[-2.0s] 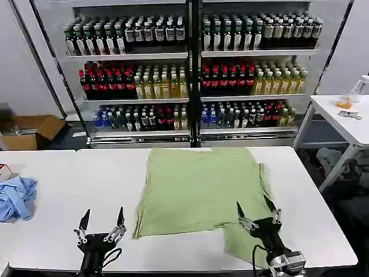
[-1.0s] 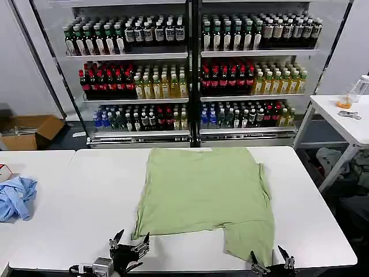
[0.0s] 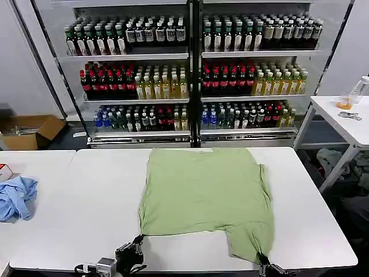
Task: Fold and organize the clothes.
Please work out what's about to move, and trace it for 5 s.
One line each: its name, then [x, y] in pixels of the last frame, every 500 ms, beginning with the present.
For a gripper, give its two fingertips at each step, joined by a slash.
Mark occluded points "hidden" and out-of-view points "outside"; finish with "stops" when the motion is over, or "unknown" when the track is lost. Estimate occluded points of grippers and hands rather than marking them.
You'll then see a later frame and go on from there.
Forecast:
light green polo shirt: [208, 197] [206, 195] [204, 192] [202, 187] [201, 184] [200, 181] [200, 181] [200, 181] [200, 181] [201, 182] [204, 184]
robot's left gripper: [144, 233]/[145, 233] [138, 225]/[139, 225] [137, 216]/[137, 216] [138, 210]/[138, 210] [137, 202]/[138, 202] [130, 198]/[148, 200] [128, 200]/[147, 201] [132, 203]/[147, 203] [140, 203]/[140, 203] [144, 205]/[144, 205] [145, 208]/[145, 208]
robot's right gripper: [258, 255]/[258, 255] [264, 224]/[264, 224] [262, 201]/[262, 201] [256, 181]/[256, 181] [250, 170]/[250, 170] [236, 167]/[254, 162] [242, 172]/[260, 167] [251, 187]/[271, 184] [257, 198]/[257, 198] [257, 200]/[257, 200] [259, 203]/[259, 203]

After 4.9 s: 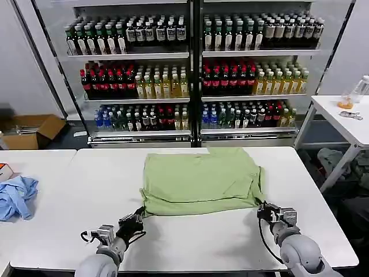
light green polo shirt: [203, 183] [206, 187] [208, 199] [213, 207] [213, 207] [213, 207] [213, 207] [213, 207] [212, 207] [211, 206] [210, 204]
robot's left gripper: [145, 207]/[146, 207] [144, 215]/[145, 215] [141, 229]/[142, 229] [131, 245]/[152, 249] [123, 227]/[145, 230] [125, 199]/[145, 200] [133, 178]/[152, 179] [142, 169]/[159, 170] [147, 166]/[164, 168] [157, 172]/[158, 172] [157, 174]/[158, 174]
robot's right gripper: [259, 202]/[259, 202] [261, 211]/[261, 211] [268, 224]/[268, 224] [264, 229]/[284, 223] [266, 203]/[287, 197] [253, 175]/[272, 171] [238, 160]/[255, 157] [233, 157]/[249, 154] [235, 162]/[251, 160] [242, 164]/[243, 164] [242, 164]/[242, 164]

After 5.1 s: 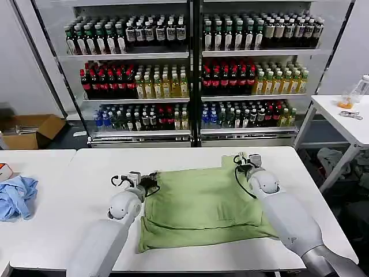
light green polo shirt: [210, 204] [210, 202] [211, 201] [212, 208] [211, 215] [209, 216] [209, 216] [209, 217] [209, 217] [203, 218] [180, 218]
robot's left gripper: [157, 174]/[158, 174] [154, 169]/[155, 169] [151, 171]/[152, 171] [153, 185]/[154, 185] [155, 201]/[156, 201] [145, 202]/[164, 206] [140, 205]/[160, 205] [140, 213]/[156, 212] [148, 218]/[149, 218] [151, 219]/[152, 219] [119, 218]/[120, 218]
robot's right gripper: [242, 164]/[242, 164] [244, 150]/[244, 150] [250, 149]/[250, 149] [258, 168]/[258, 168] [264, 187]/[264, 187] [250, 193]/[270, 190] [249, 194]/[269, 190] [248, 194]/[269, 189] [249, 193]/[269, 188] [250, 190]/[271, 185] [251, 188]/[272, 183]

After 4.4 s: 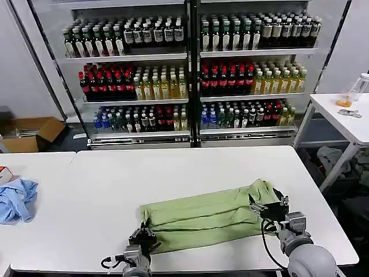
light green polo shirt: [208, 218] [185, 218] [162, 218] [138, 218] [150, 216] [162, 214] [165, 218] [165, 218] [165, 218] [165, 218] [168, 218]
robot's left gripper: [152, 220]/[152, 220] [128, 218]/[128, 218] [78, 207]/[78, 207] [81, 186]/[81, 186] [131, 177]/[131, 176] [170, 186]/[177, 180] [186, 196]/[199, 193] [148, 198]/[164, 194] [127, 211]/[146, 206] [136, 208]/[142, 206] [142, 212]/[144, 211]
robot's right gripper: [249, 191]/[270, 186] [251, 188]/[272, 184] [251, 187]/[271, 182] [250, 189]/[271, 184] [251, 188]/[272, 183] [252, 186]/[273, 181] [251, 186]/[271, 181] [250, 185]/[271, 180] [251, 184]/[272, 180] stops

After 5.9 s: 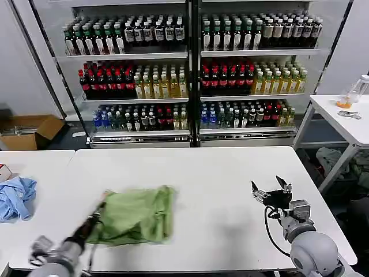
light green polo shirt: [133, 217] [67, 200] [113, 194] [149, 194] [160, 195] [160, 195] [160, 195] [175, 191] [191, 186] [206, 182] [208, 182]
robot's left gripper: [104, 203]/[105, 202] [57, 176]/[58, 175] [136, 176]/[137, 176] [178, 178]/[195, 176] [185, 171]/[203, 170] [125, 182]/[145, 177] [98, 196]/[120, 189] [93, 201]/[115, 193] [95, 203]/[117, 196] [98, 204]/[120, 197] [101, 203]/[123, 198]
robot's right gripper: [252, 179]/[273, 175] [251, 180]/[272, 175] [253, 178]/[274, 174] [252, 178]/[273, 173] [239, 176]/[259, 171] [199, 180]/[216, 179] [185, 183]/[185, 183] [185, 183]/[185, 183] [202, 179]/[202, 179] [223, 171]/[240, 168] [233, 163]/[251, 158]

